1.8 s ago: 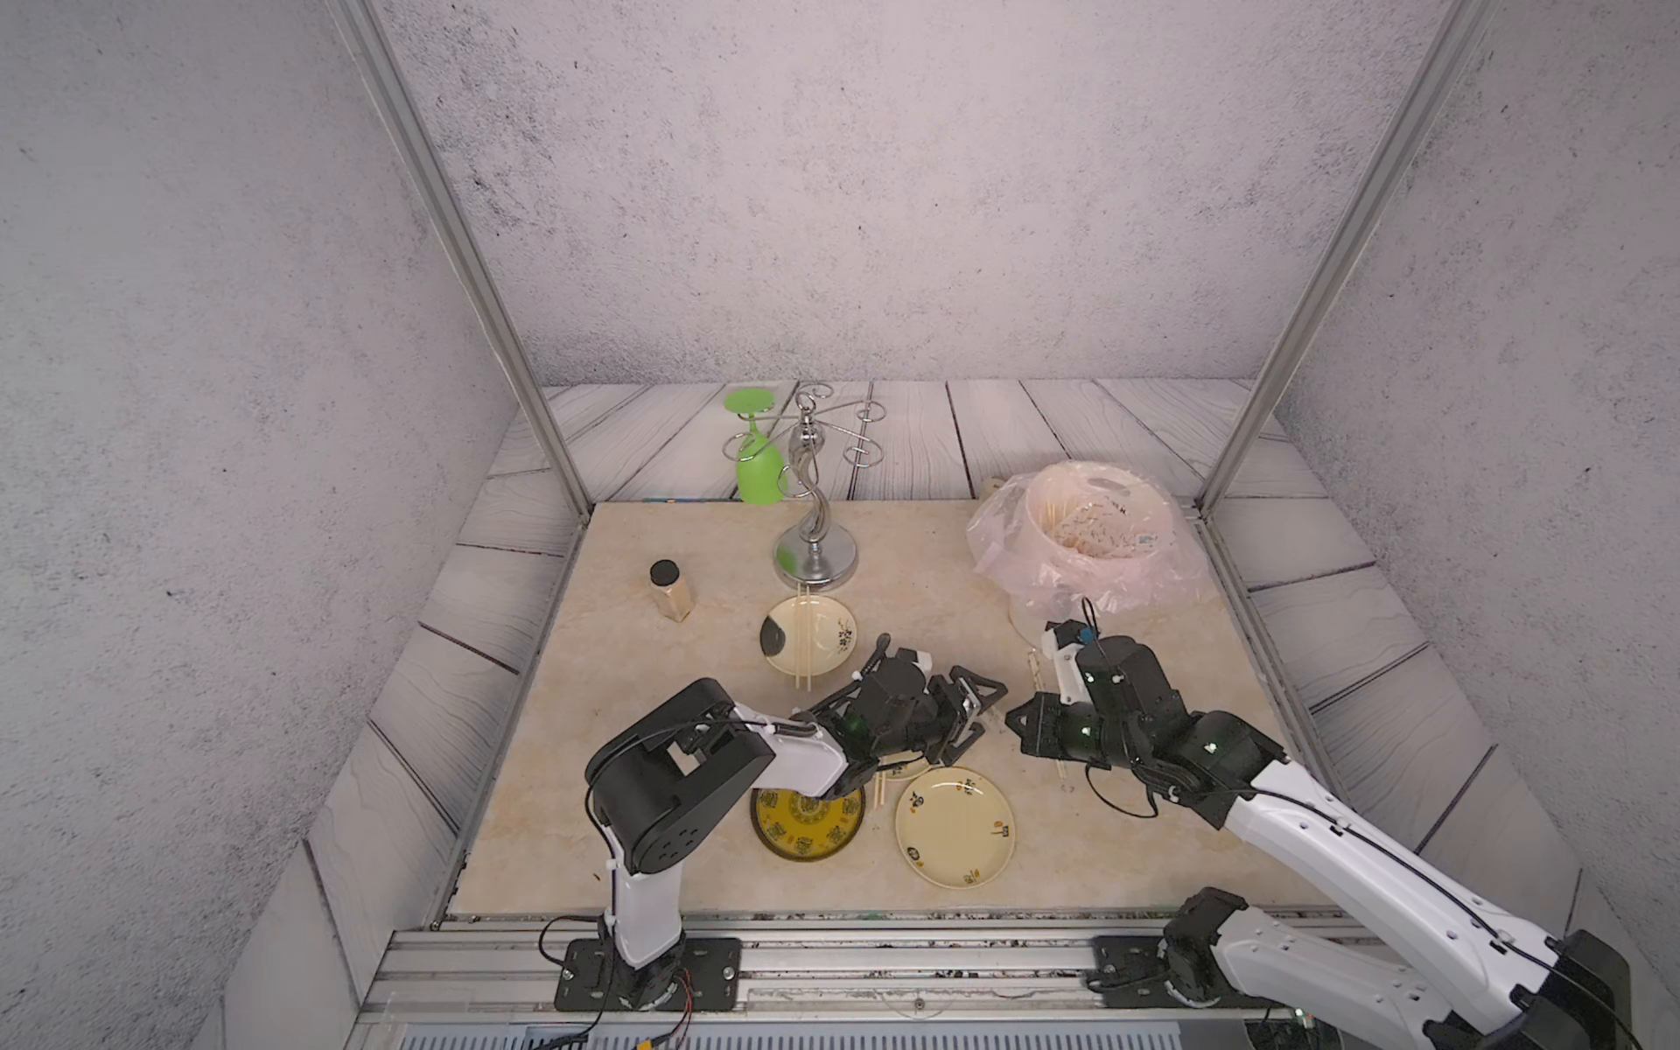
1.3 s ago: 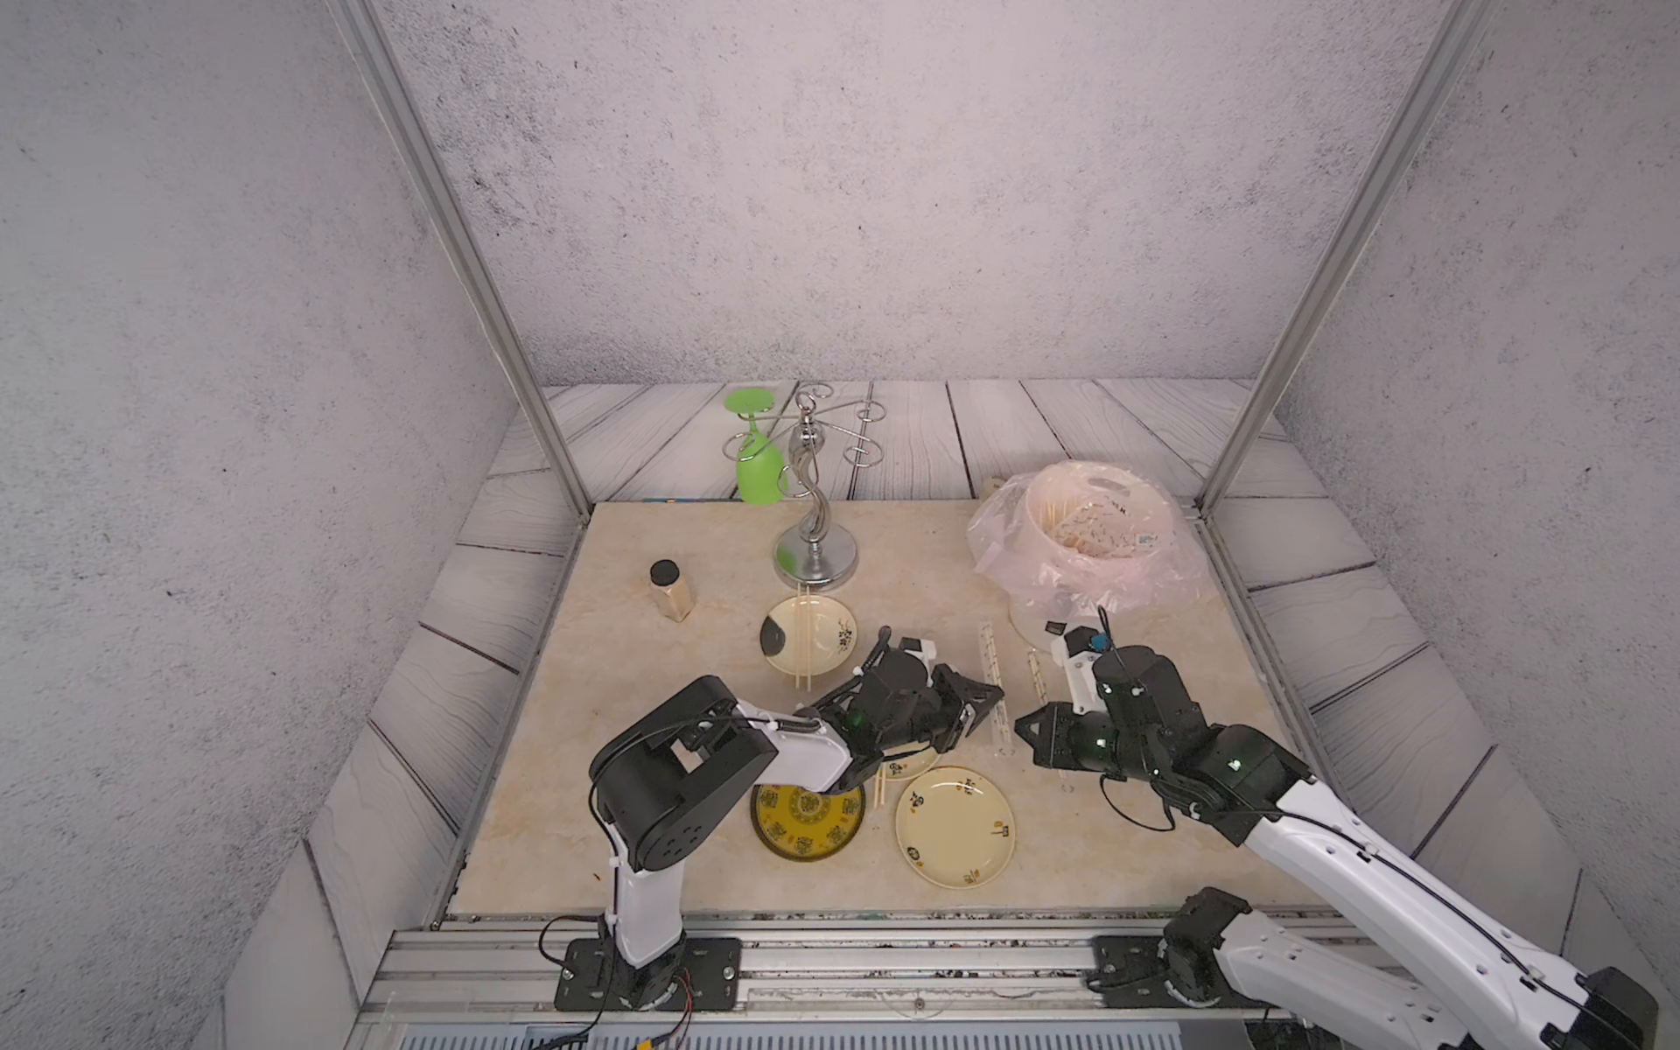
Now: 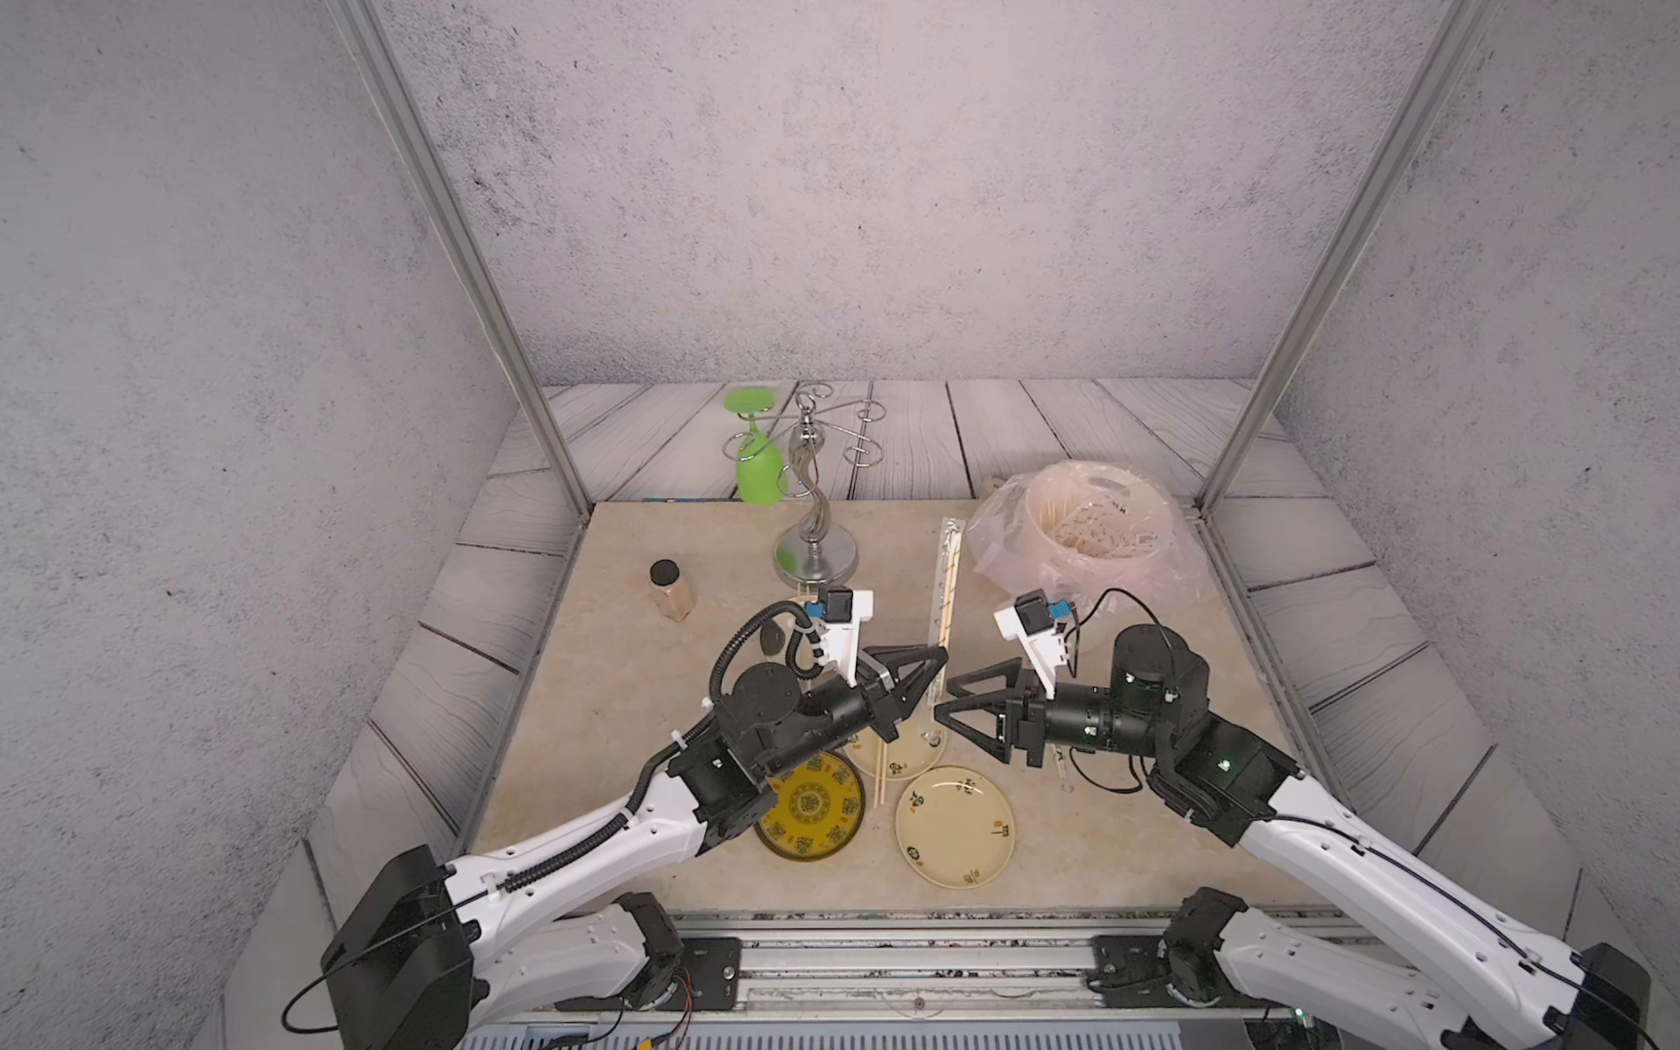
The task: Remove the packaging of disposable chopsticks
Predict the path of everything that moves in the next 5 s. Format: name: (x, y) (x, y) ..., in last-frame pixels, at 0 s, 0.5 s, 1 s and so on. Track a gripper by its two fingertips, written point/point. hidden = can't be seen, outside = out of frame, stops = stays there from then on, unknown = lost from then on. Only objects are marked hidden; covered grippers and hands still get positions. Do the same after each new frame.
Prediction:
pair of wooden chopsticks: (942, 622) (940, 613) (940, 620) (944, 641) (937, 652) (922, 649) (906, 648) (910, 658) (913, 667) stops
clear plastic wrapper: (942, 627) (940, 619) (938, 623) (939, 644) (931, 655) (917, 651) (903, 651) (907, 661) (911, 672) stops
robot's left gripper: (942, 651)/(945, 653) (944, 649)/(947, 651) (933, 657)/(939, 662) (873, 567)/(921, 602) (937, 623)/(941, 627) (923, 623)/(925, 626) (875, 587)/(911, 609) (864, 571)/(895, 593) (893, 588)/(901, 598) stops
robot's right gripper: (935, 711)/(947, 688) (918, 700)/(925, 685) (912, 707)/(913, 705) (928, 740)/(929, 738) (926, 748)/(927, 746) (916, 739)/(916, 737) (909, 737)/(910, 734) (925, 747)/(926, 744) (926, 761)/(927, 757) stops

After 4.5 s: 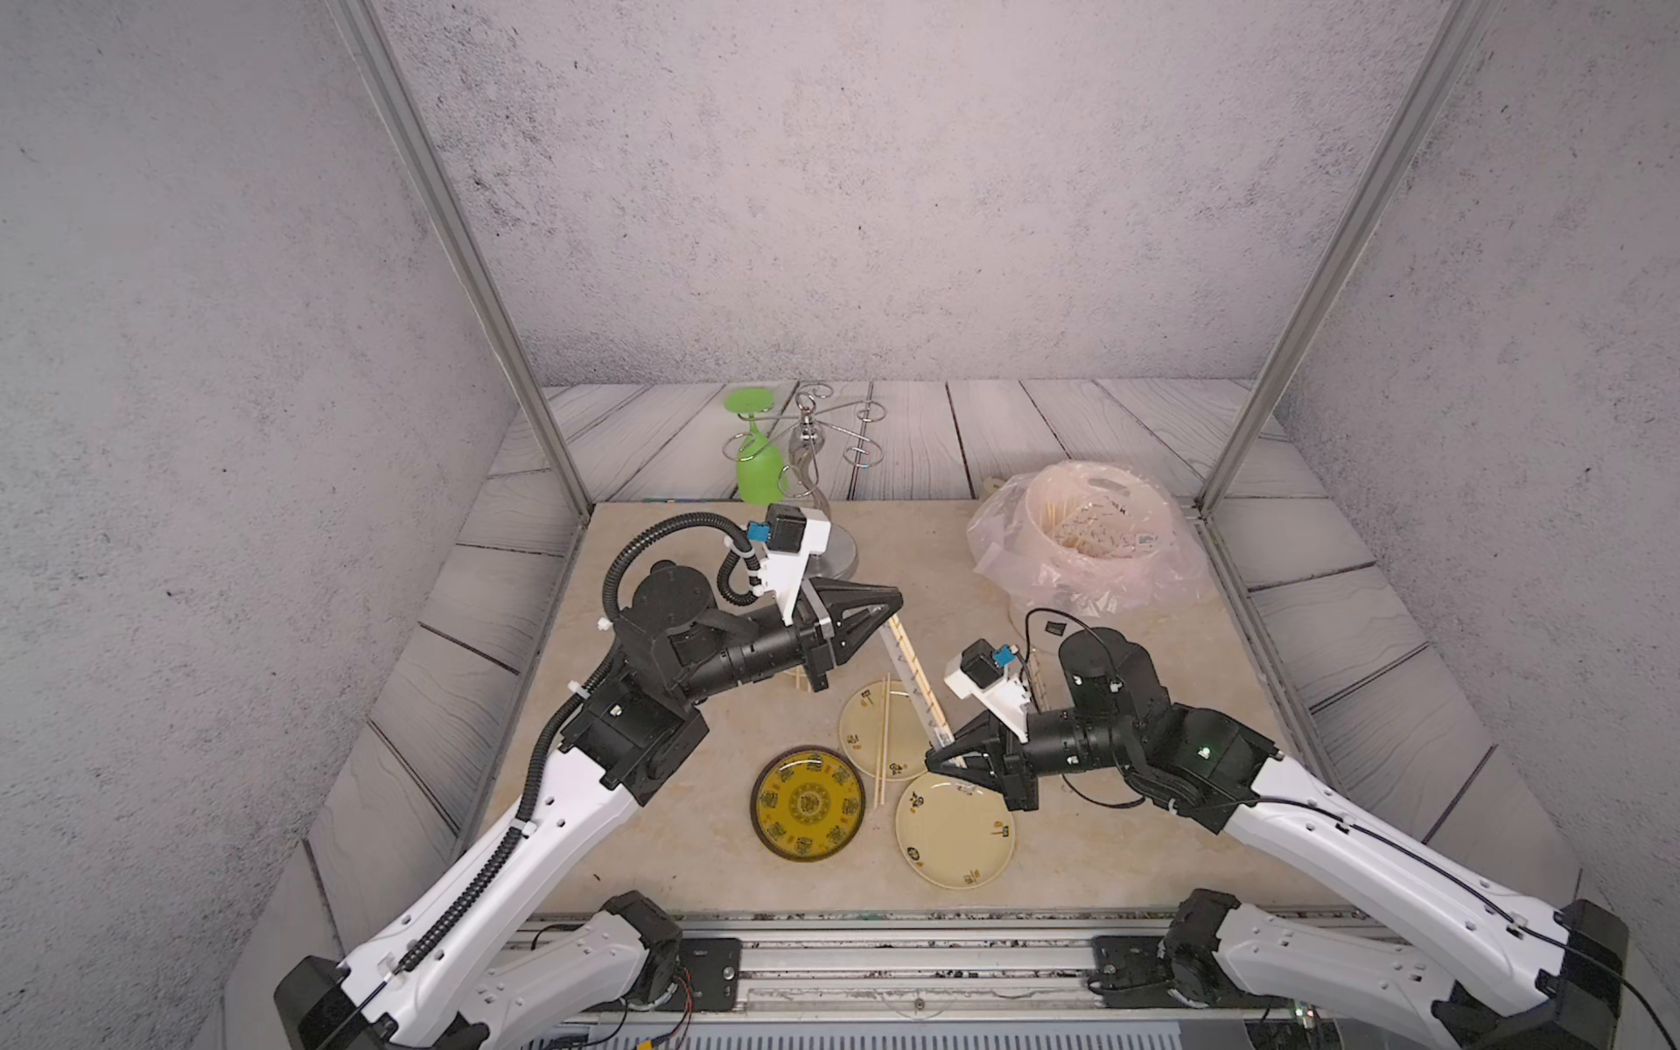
pair of wooden chopsticks: (913, 669) (911, 672) (895, 654) (906, 622) (918, 590) (930, 564) (947, 567) (945, 604) (938, 612) (935, 639) (932, 664)
clear plastic wrapper: (911, 675) (909, 677) (892, 659) (896, 639) (900, 619) (905, 603) (923, 601) (933, 636) (925, 641) (912, 665) (899, 692)
robot's left gripper: (896, 593)/(899, 597) (891, 594)/(892, 595) (872, 557)/(873, 558) (849, 524)/(850, 524) (880, 588)/(882, 588) (838, 576)/(839, 576) (795, 542)/(831, 569) (906, 552)/(921, 570) (898, 564)/(904, 592) (862, 562)/(873, 596) (858, 564)/(863, 602)
robot's right gripper: (927, 765)/(928, 762) (929, 772)/(930, 769) (908, 753)/(909, 751) (870, 707)/(871, 707) (874, 589)/(875, 589) (913, 638)/(915, 637) (942, 650)/(943, 648) (946, 703)/(946, 700) (939, 710)/(939, 707) (942, 742)/(941, 739) (941, 772)/(939, 769)

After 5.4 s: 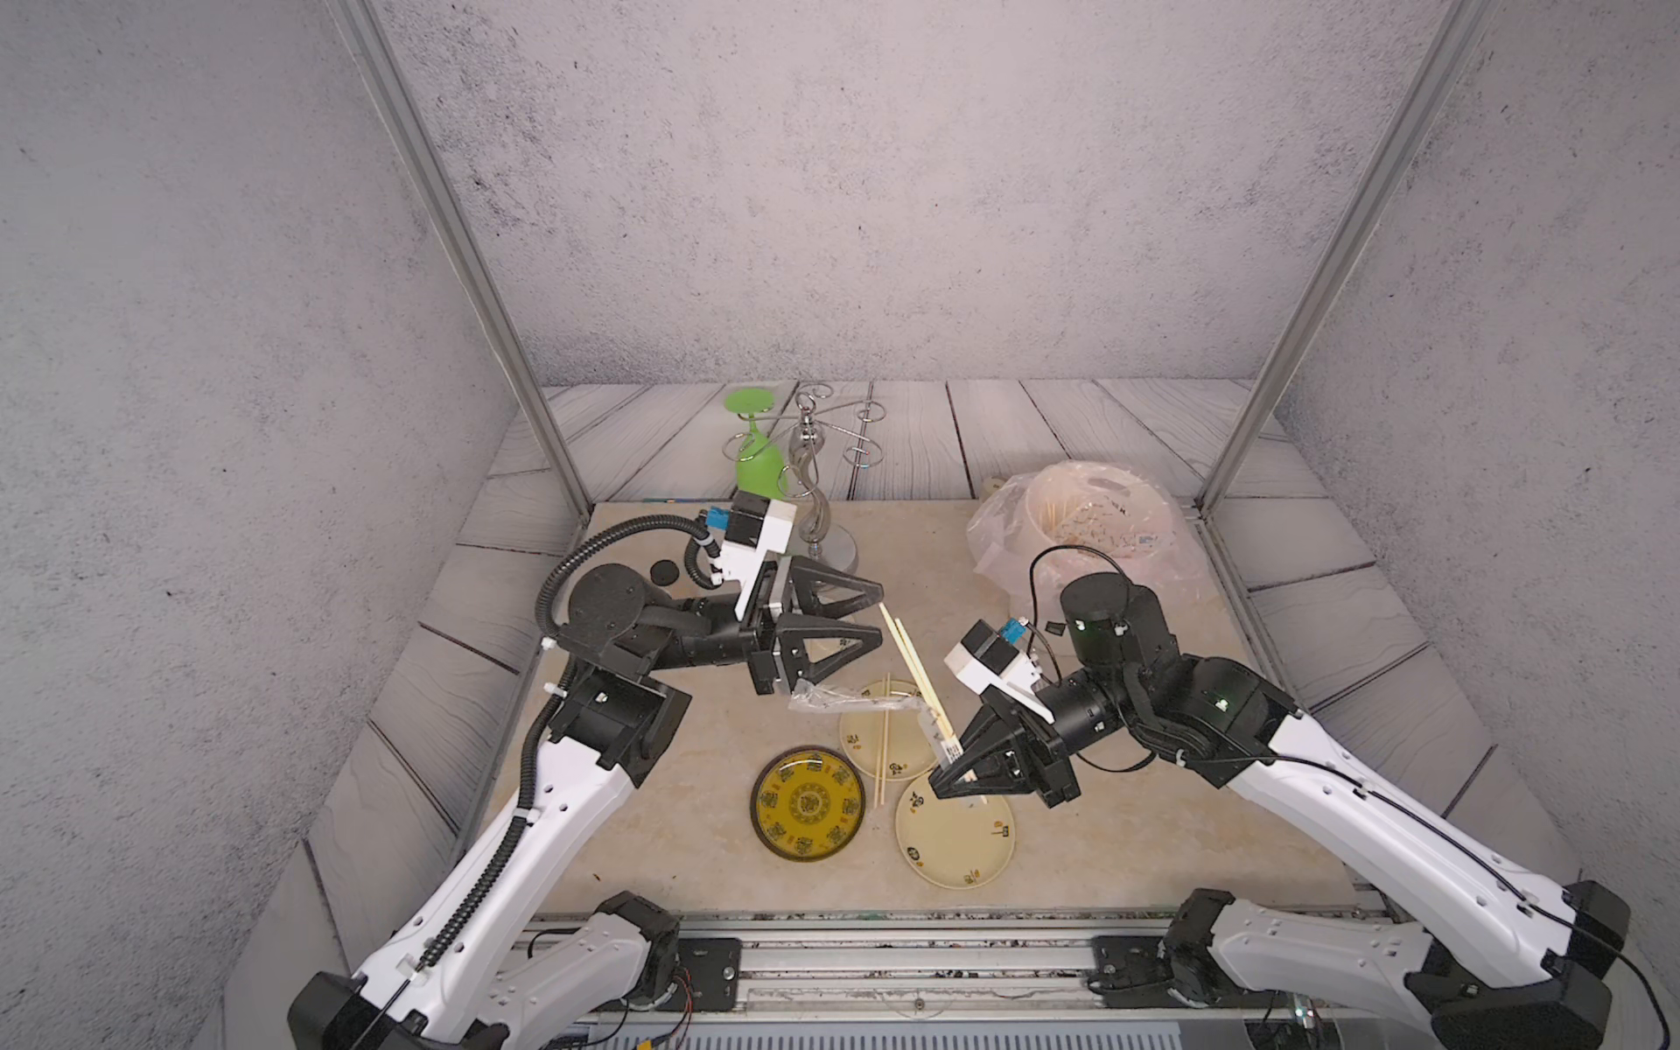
pair of wooden chopsticks: (921, 685) (890, 667) (882, 655) (875, 642) (868, 634) (858, 629) (845, 614) (833, 607) stops
clear plastic wrapper: (885, 711) (864, 709) (872, 696) (880, 682) (886, 673) (879, 668) (871, 658) (865, 661) stops
robot's left gripper: (881, 592)/(879, 635) (913, 634)/(907, 671) (913, 636)/(913, 640) (886, 601)/(886, 604) (879, 600)/(880, 603) (870, 591)/(870, 595) (862, 586)/(863, 590) (850, 575)/(851, 579) (823, 568)/(825, 571) (830, 567)/(831, 570) (837, 563)/(839, 565)
robot's right gripper: (935, 790)/(933, 786) (904, 768)/(903, 765) (898, 741)/(897, 737) (926, 748)/(930, 714) (926, 729)/(926, 726) (916, 731)/(918, 719) (908, 707)/(910, 693) (909, 703)/(909, 701) (932, 726)/(932, 724) (942, 711)/(967, 656) (923, 698)/(934, 672)

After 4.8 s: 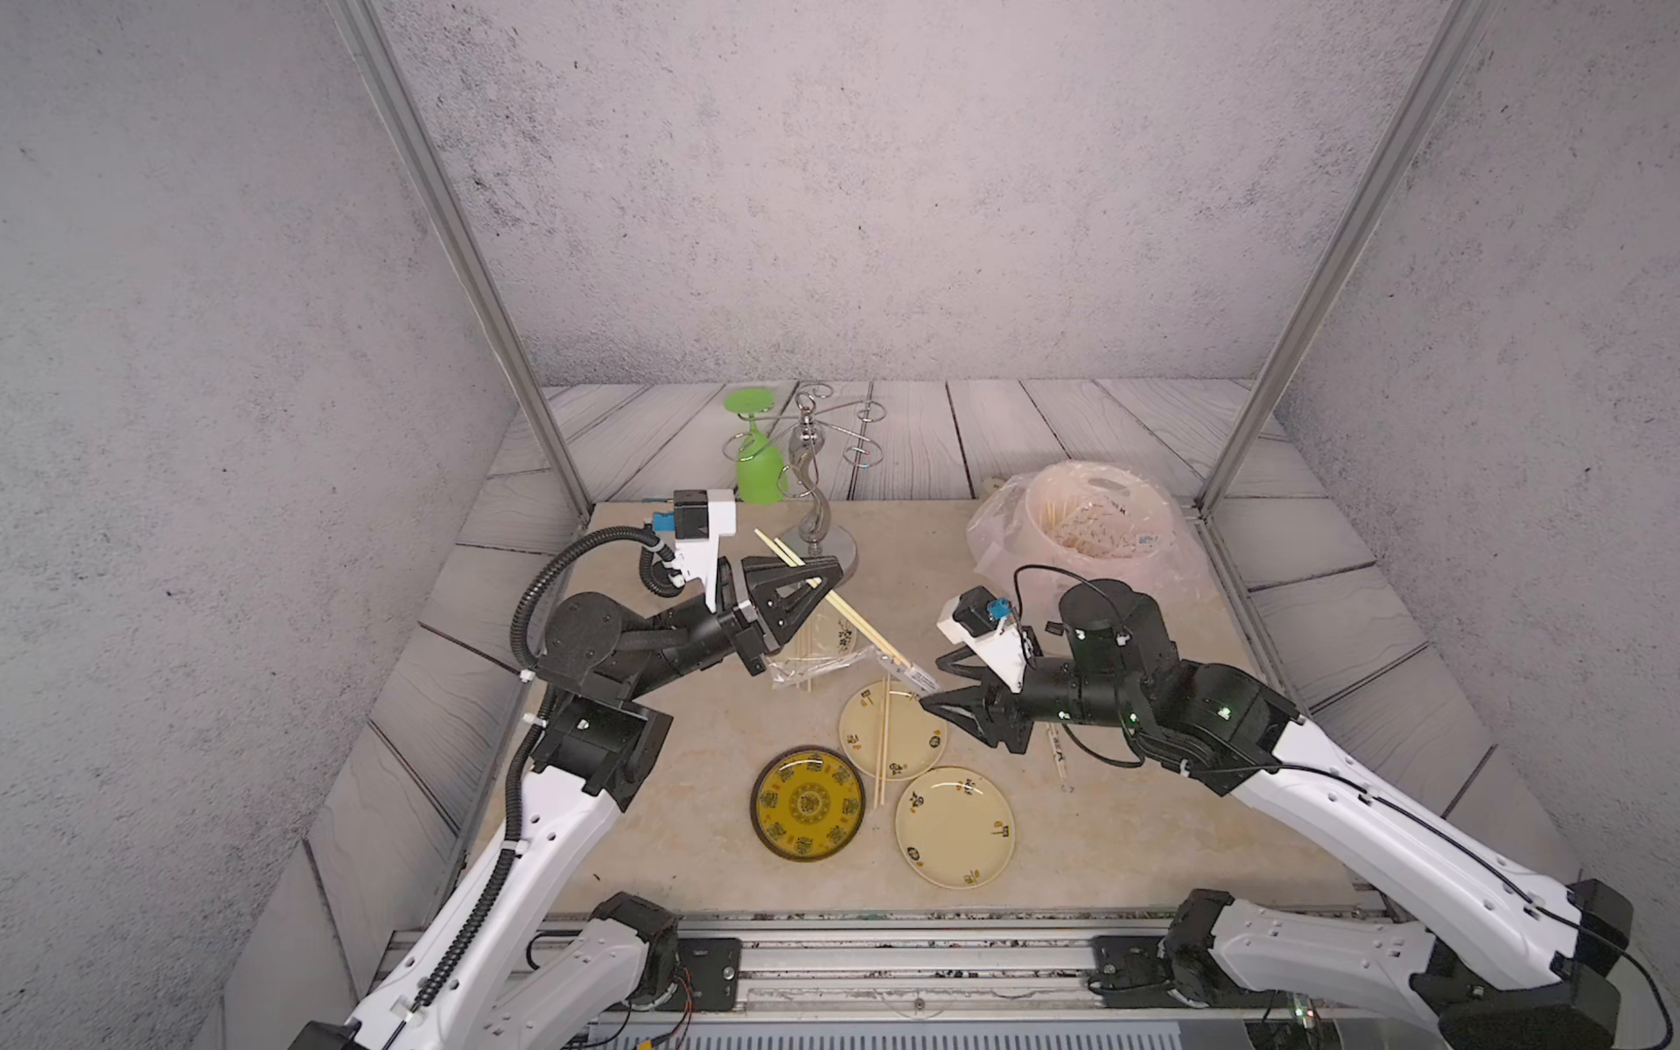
clear plastic wrapper: (858, 669) (856, 664) (1017, 581) (1099, 542) (1110, 534) (1097, 528) stops
robot's right gripper: (923, 703)/(938, 667) (925, 679)/(926, 677) (1049, 597)/(1050, 596) (1175, 511)/(1178, 510) (1189, 520)/(1195, 519) (1151, 505)/(1164, 501) (1104, 515)/(1174, 505) (1100, 525)/(1178, 520) (1134, 516)/(1215, 515) (1137, 501)/(1226, 504) (1009, 569)/(1036, 559)

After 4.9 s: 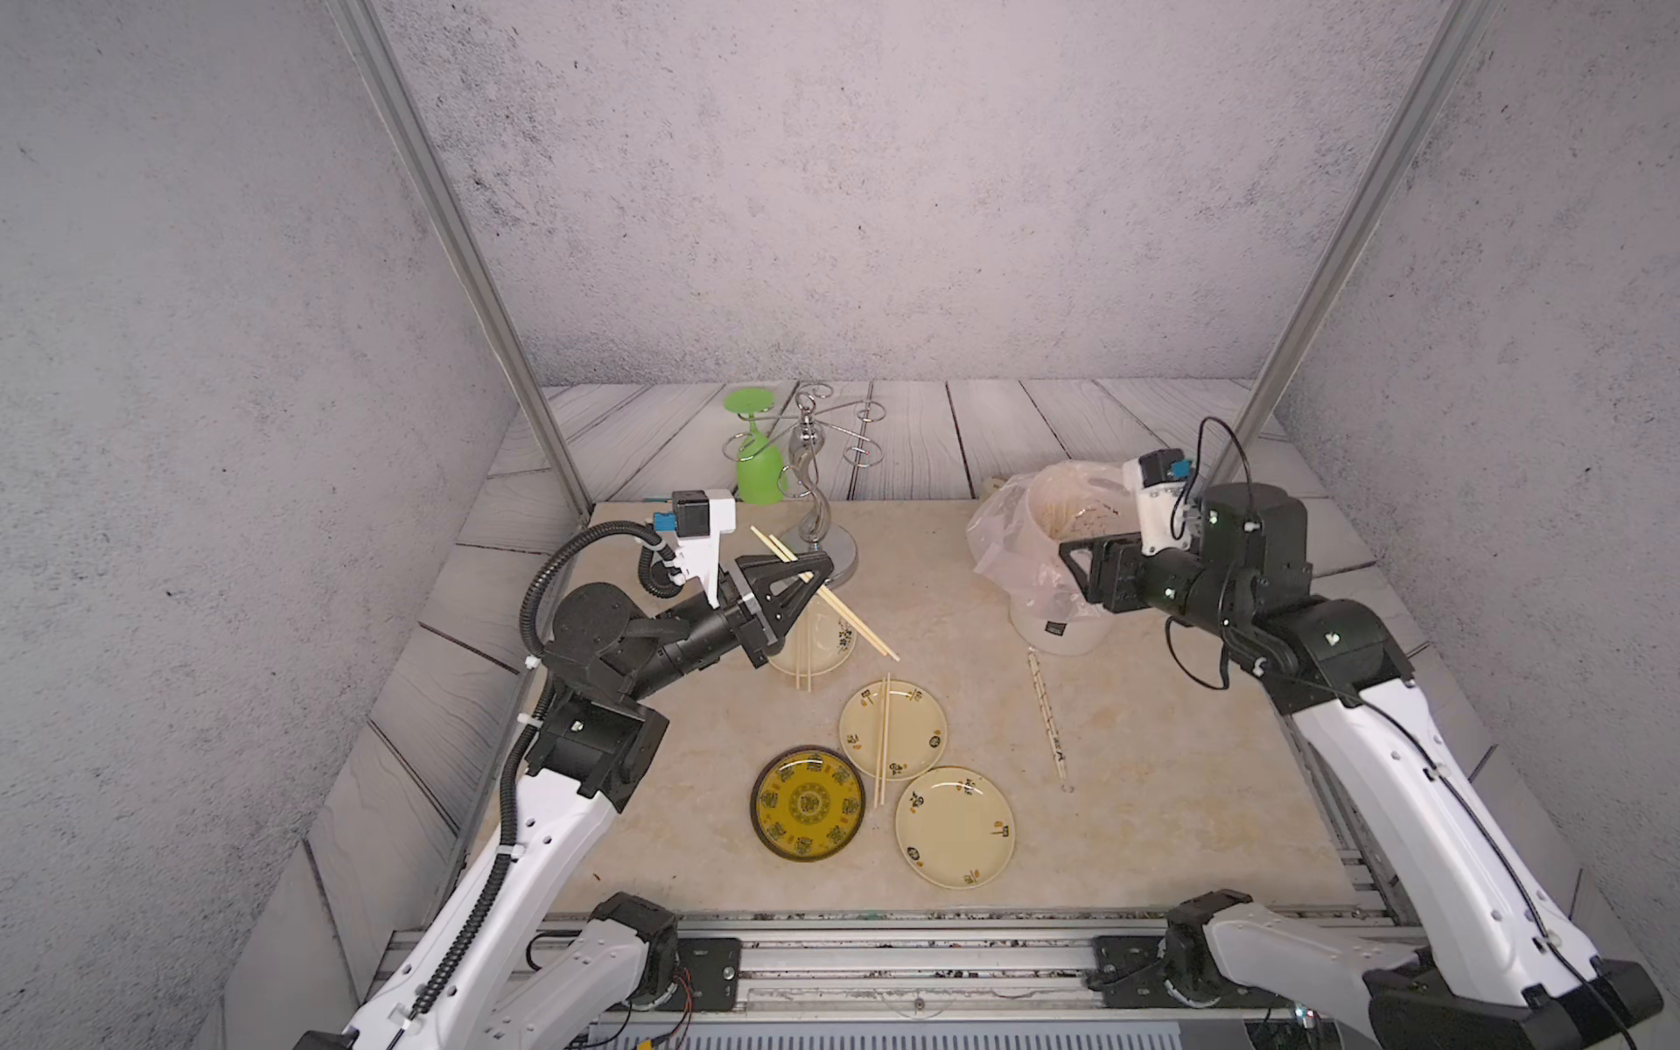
pair of wooden chopsticks: (824, 593) (853, 606) (858, 619) (853, 622) (848, 675) (819, 785) (801, 798) (807, 809) stops
robot's left gripper: (827, 558)/(829, 560) (862, 569)/(863, 572) (867, 580)/(868, 582) (861, 579)/(862, 582) (777, 528)/(802, 543) (640, 546)/(693, 545) (630, 557)/(684, 554) stops
robot's right gripper: (1059, 549)/(1101, 543) (872, 644)/(886, 620) (856, 642)/(857, 638) (849, 642)/(849, 640) (842, 691)/(843, 690) (815, 793)/(817, 792) (797, 810)/(799, 809) (800, 819)/(802, 818) (802, 824)/(805, 823) (803, 829)/(812, 826) (796, 823)/(822, 813)

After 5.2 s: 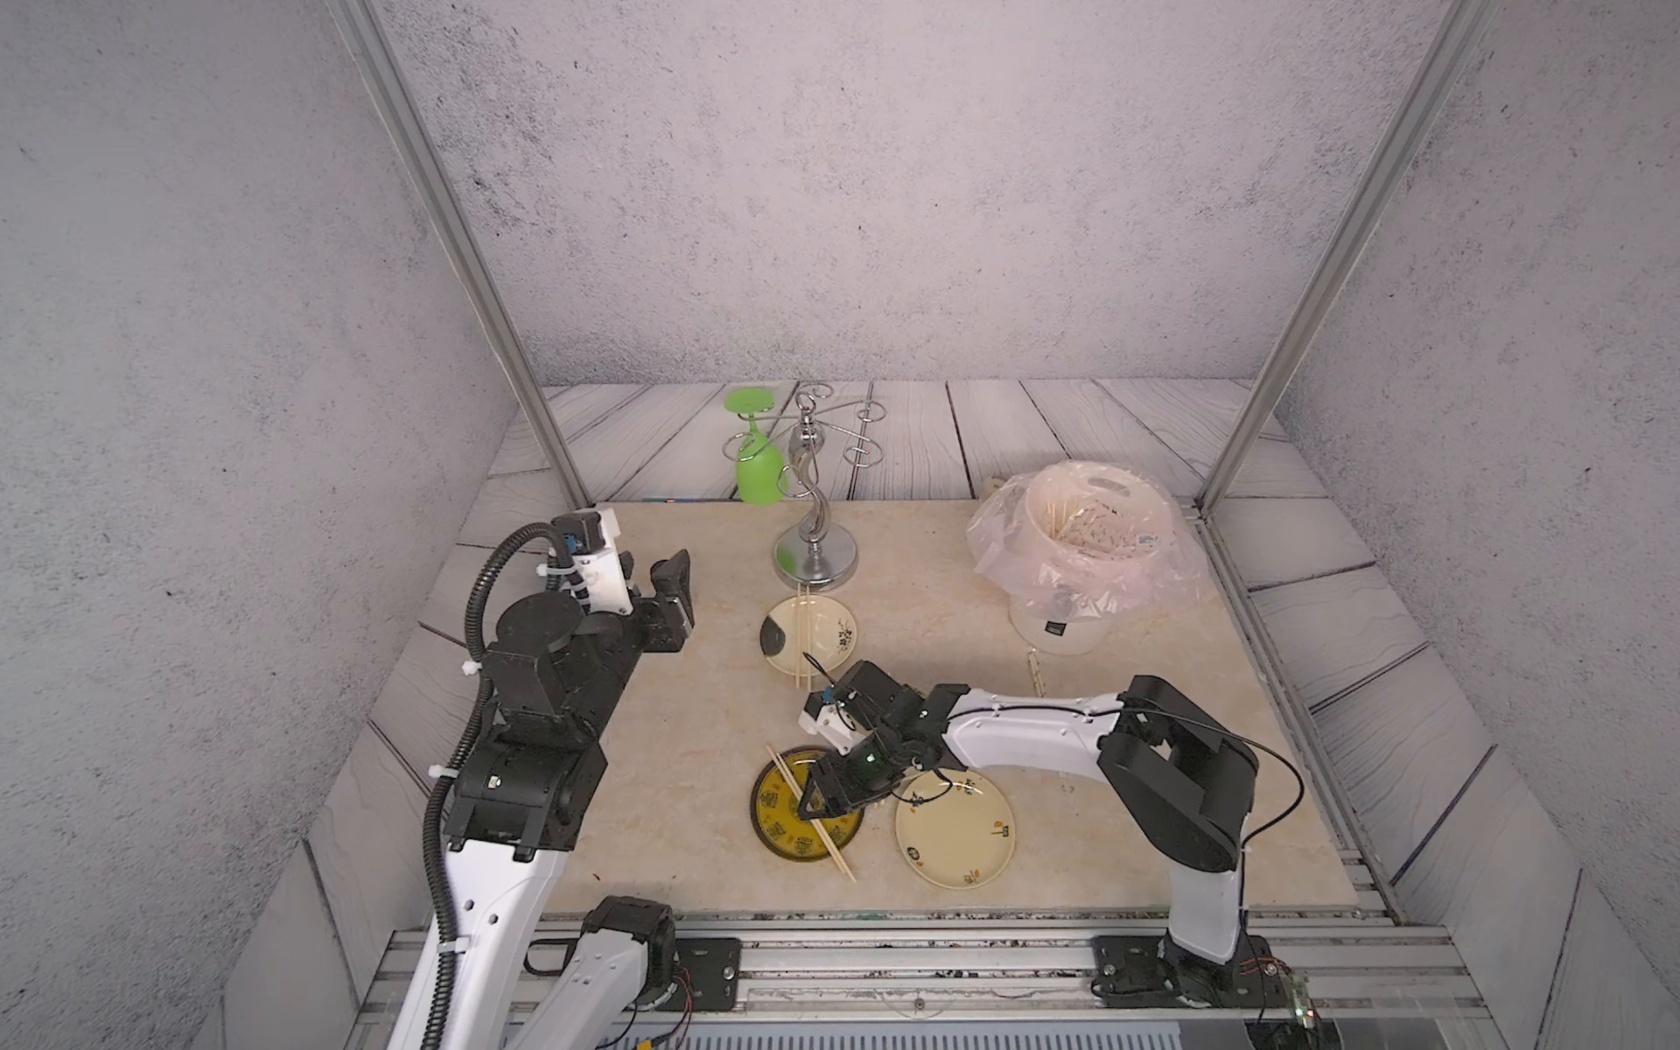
wrapped pair of chopsticks: (1050, 719) (1050, 719) (1050, 719) (1050, 719) (1050, 719) (1050, 719) (1050, 719) (1049, 719) (1041, 717) (1022, 703) (1003, 690)
robot's left gripper: (633, 558)/(686, 556) (652, 558)/(701, 559) (852, 629)/(892, 648) (864, 633)/(904, 650) (855, 632)/(896, 649) (843, 625)/(885, 642) (815, 614)/(860, 631) (789, 604)/(836, 620) (788, 604)/(835, 619) (813, 604)/(858, 619) (870, 603)/(908, 610)
robot's right gripper: (799, 817)/(828, 806) (823, 785)/(854, 769) (1038, 722)/(1087, 727) (1063, 748)/(1115, 760) (1041, 751)/(1075, 758) (1041, 756)/(1062, 760) (1040, 756)/(1055, 757) (1041, 754)/(1046, 754) (1053, 764)/(1055, 764) (1049, 770)/(1050, 770) (1025, 750)/(1026, 750)

